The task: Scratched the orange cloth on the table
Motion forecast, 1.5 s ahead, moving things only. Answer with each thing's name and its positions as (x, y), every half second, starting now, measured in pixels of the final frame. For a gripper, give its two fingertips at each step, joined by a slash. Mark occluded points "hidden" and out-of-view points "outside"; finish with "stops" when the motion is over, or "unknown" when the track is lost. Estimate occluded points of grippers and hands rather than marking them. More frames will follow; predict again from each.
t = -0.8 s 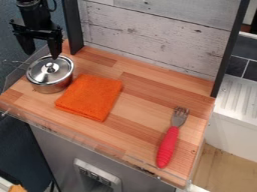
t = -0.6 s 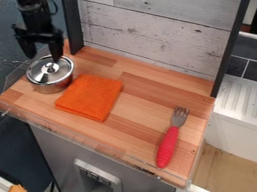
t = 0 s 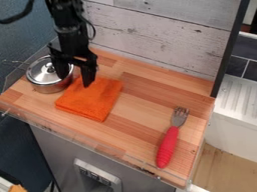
orange cloth: (90, 97) (90, 97) (114, 97) (144, 106)
black robot gripper: (63, 79)/(87, 87) (69, 94)/(92, 103) (95, 96)/(117, 105) (124, 102)/(145, 112)

